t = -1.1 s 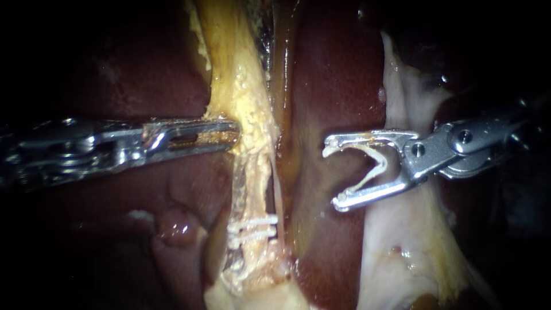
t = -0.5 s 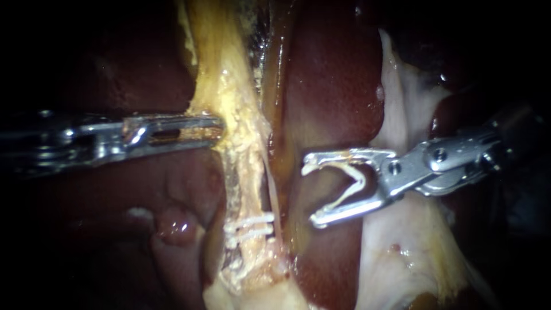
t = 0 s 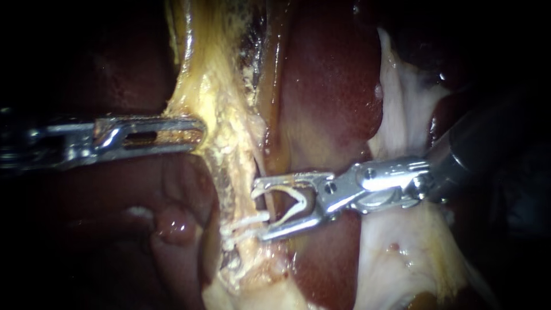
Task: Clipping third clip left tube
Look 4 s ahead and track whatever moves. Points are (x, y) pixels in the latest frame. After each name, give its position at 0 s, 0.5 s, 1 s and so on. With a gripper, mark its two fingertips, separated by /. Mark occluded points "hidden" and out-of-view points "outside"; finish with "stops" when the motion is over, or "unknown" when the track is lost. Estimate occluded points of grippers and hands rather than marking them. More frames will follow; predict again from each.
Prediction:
white surgical clip: (282, 208) (277, 208) (267, 208) (258, 208) (248, 207) (238, 198) (228, 190) (217, 191) (211, 193)
yellowish tissue with tubes: (227, 150) (225, 151) (223, 151) (221, 152) (219, 152) stops
left gripper: (206, 131)/(204, 141) (200, 133)/(198, 144) (198, 133)/(196, 143) (196, 133)/(194, 143) (195, 132)/(193, 143) (196, 132)/(194, 142) stops
right gripper: (255, 184)/(260, 237) (251, 187)/(256, 235) (244, 189)/(245, 234) (238, 191)/(234, 234) (232, 190)/(224, 231) (227, 181)/(214, 220) (223, 172)/(204, 209) (209, 179)/(191, 208) (190, 192)/(181, 203)

